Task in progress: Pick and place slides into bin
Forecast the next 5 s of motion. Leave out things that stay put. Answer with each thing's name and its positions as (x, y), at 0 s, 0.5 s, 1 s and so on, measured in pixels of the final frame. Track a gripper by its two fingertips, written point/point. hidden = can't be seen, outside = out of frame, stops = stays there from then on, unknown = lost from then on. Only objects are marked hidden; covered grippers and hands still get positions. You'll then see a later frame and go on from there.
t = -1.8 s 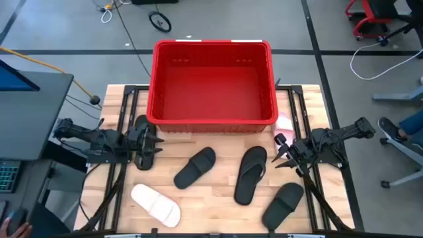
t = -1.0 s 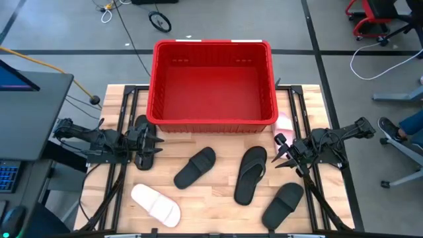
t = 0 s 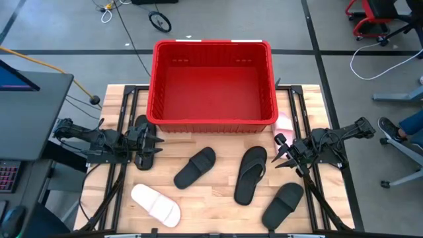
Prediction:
robot's left gripper: (164, 142)/(162, 150) (164, 142)/(162, 150) (164, 142)/(162, 150) (161, 137)/(159, 145) (140, 119)/(137, 125) (124, 99)/(123, 108) (117, 93)/(117, 101) (120, 95)/(120, 103) (128, 102)/(127, 109) (130, 104)/(129, 111) (131, 105)/(130, 112)
robot's right gripper: (275, 167)/(272, 162) (275, 167)/(272, 162) (275, 167)/(272, 162) (275, 167)/(272, 162) (273, 163)/(271, 157) (293, 127)/(290, 122) (268, 149)/(262, 144) (242, 179)/(238, 174) (274, 184)/(275, 179) (284, 173)/(287, 168) (283, 164)/(287, 155)

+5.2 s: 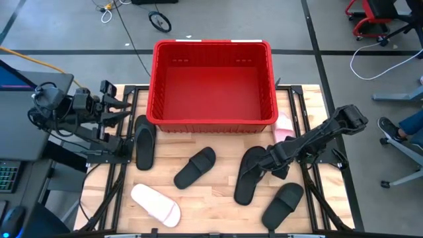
pink slide sandal: (283, 135) (282, 139) (280, 143) (263, 167) (243, 91) (238, 77) (244, 82) (247, 86) stops
black flip-flop: (251, 175) (251, 175) (251, 175) (247, 179) (243, 182) stops
robot's left gripper: (133, 106)/(132, 113) (141, 110)/(140, 117) (146, 113)/(146, 119) (147, 113)/(146, 119) (147, 113)/(146, 119) (147, 113)/(146, 119) (153, 116)/(152, 122) (161, 121)/(161, 127) (163, 122)/(162, 128) (163, 121)/(162, 127) (162, 174)/(160, 177)
robot's right gripper: (286, 162)/(289, 153) (283, 160)/(286, 153) (281, 164)/(281, 163) (266, 180)/(266, 180) (249, 123)/(249, 123) (240, 92)/(240, 92) (244, 93)/(244, 93) (252, 97)/(252, 96) (251, 101)/(254, 95) (249, 103)/(253, 97) (242, 139)/(244, 132)

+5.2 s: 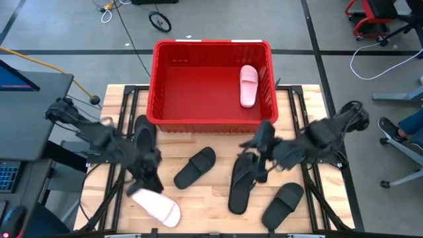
pink slide sandal: (156, 206) (155, 205) (154, 204) (155, 204) (155, 204) (161, 209) (176, 207) (191, 166) (205, 122) (222, 92) (233, 63)
robot's left gripper: (163, 192)/(162, 195) (161, 204)/(163, 208) (156, 201)/(161, 208) (153, 200)/(159, 207) (152, 202)/(159, 208) (159, 210)/(165, 215) (172, 218)/(173, 218) (204, 177)/(204, 177) (222, 104)/(222, 104) (238, 93)/(238, 93) (236, 64)/(237, 64)
robot's right gripper: (238, 155)/(240, 147) (233, 188)/(234, 179) (238, 204)/(239, 195) (237, 203)/(239, 194) (237, 202)/(238, 193) (237, 203)/(239, 194) (237, 203)/(239, 194) (239, 197)/(241, 188) (242, 133)/(249, 127) (242, 116)/(250, 111) (246, 89)/(254, 84)

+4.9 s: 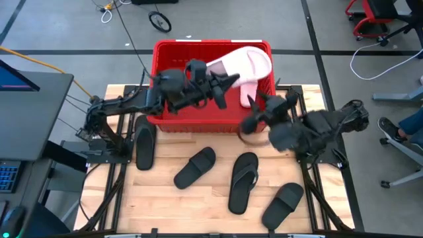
pink slide sandal: (235, 69) (224, 41) (211, 28) (217, 15) (225, 19) (229, 21) (227, 19) (227, 24) (227, 28) (228, 37) (229, 62)
robot's left gripper: (238, 71)/(238, 71) (228, 42)/(229, 42) (218, 30)/(219, 30) (216, 17)/(217, 17) (227, 23)/(227, 23) (226, 20)/(226, 20) (227, 22)/(227, 22) (229, 27)/(230, 27) (231, 30)/(231, 31) (221, 37)/(223, 39) (215, 36)/(217, 38)
robot's right gripper: (249, 94)/(257, 89) (236, 81)/(243, 77) (216, 75)/(222, 71) (221, 47)/(225, 43) (220, 44)/(223, 39) (217, 47)/(222, 42) (217, 47)/(222, 39) (220, 42)/(226, 34) (221, 41)/(222, 39) (228, 46)/(229, 45) (239, 72)/(240, 71)

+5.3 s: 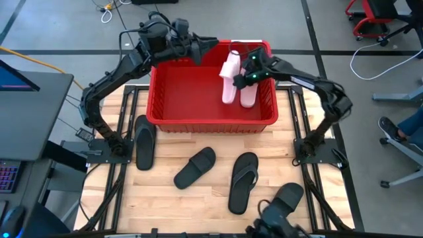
pink slide sandal: (230, 77) (225, 85) (228, 84) stops
robot's left gripper: (217, 40)/(219, 42) (217, 45)/(219, 46) (217, 48)/(219, 50) (217, 50)/(219, 52) (210, 106)/(212, 108) (202, 158)/(204, 161) (198, 193)/(201, 196) (195, 178)/(197, 178) (203, 172)/(208, 174) (199, 175)/(204, 177) (204, 166)/(209, 168)
robot's right gripper: (233, 84)/(234, 84) (230, 89)/(231, 88) (232, 84)/(236, 83) (232, 76)/(237, 74) (247, 116)/(248, 112) (249, 150)/(251, 145) (248, 174)/(252, 170) (249, 183)/(253, 178) (246, 182)/(249, 178) stops

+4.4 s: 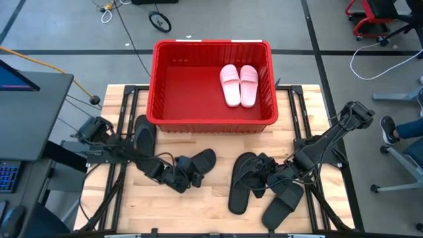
black slide sandal: (195, 169) (195, 168) (204, 180) (204, 129) (204, 78) (211, 78) (209, 86) (209, 86) (208, 87) (212, 85) (214, 84)
robot's left gripper: (198, 176)/(204, 178) (202, 166)/(207, 167) (215, 183)/(215, 183) (214, 121)/(215, 122) (212, 69)/(212, 68) (217, 69)/(218, 69) (214, 77)/(214, 76) (211, 76)/(213, 73) (214, 80)/(218, 76) (217, 80)/(220, 75) (219, 82)/(222, 78)
robot's right gripper: (245, 182)/(249, 177) (245, 182)/(249, 177) (246, 181)/(249, 177) (246, 181)/(249, 177) (245, 179)/(248, 174) (259, 143)/(259, 137) (264, 142)/(264, 135) (265, 140)/(265, 133) (264, 140)/(265, 133) (266, 148)/(266, 142) (266, 158)/(265, 151)

